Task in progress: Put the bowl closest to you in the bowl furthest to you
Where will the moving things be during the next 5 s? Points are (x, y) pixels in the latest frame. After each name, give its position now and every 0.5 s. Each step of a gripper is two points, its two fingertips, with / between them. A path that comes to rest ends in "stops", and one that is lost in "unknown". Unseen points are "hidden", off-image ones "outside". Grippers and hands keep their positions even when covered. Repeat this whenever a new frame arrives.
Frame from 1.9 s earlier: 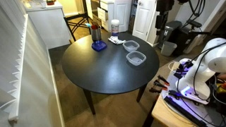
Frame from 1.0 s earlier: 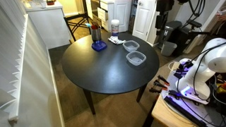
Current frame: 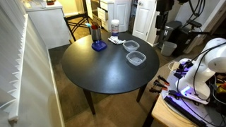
gripper: (163, 30)/(158, 35) (163, 30)/(158, 35) (153, 27)/(148, 31) (141, 32)/(136, 35) (141, 34)/(135, 38) (141, 34)/(135, 38) (141, 34)/(135, 38) (137, 36)/(131, 39) (139, 44)/(132, 47) (142, 45)/(135, 48) (142, 45)/(135, 48)

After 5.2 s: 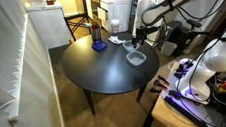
clear plastic bowl: (136, 58) (136, 58) (136, 58) (136, 58) (136, 58) (136, 58) (136, 57) (136, 54) (138, 52) (141, 49) (142, 42)
gripper: (142, 45)/(135, 48) (139, 47)/(132, 50) (137, 51)/(131, 54) (137, 53)/(131, 56) (136, 54)/(130, 57) (133, 55)/(127, 58) (130, 57)/(126, 59) (129, 57)/(128, 57) (131, 58)/(131, 58) (133, 50)/(133, 50) (136, 40)/(136, 40)

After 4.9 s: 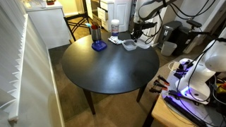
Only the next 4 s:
clear plastic bowl: (142, 43) (143, 37) (139, 34) (136, 34) (135, 36) (133, 38) (131, 42) (131, 44) (131, 44)
gripper: (136, 42)/(135, 42) (136, 36)/(135, 36) (131, 32)/(130, 32) (127, 32)/(127, 32) (127, 34)/(126, 34) (126, 36)/(126, 36) (127, 39)/(125, 39) (128, 38)/(123, 38) (131, 39)/(124, 39)

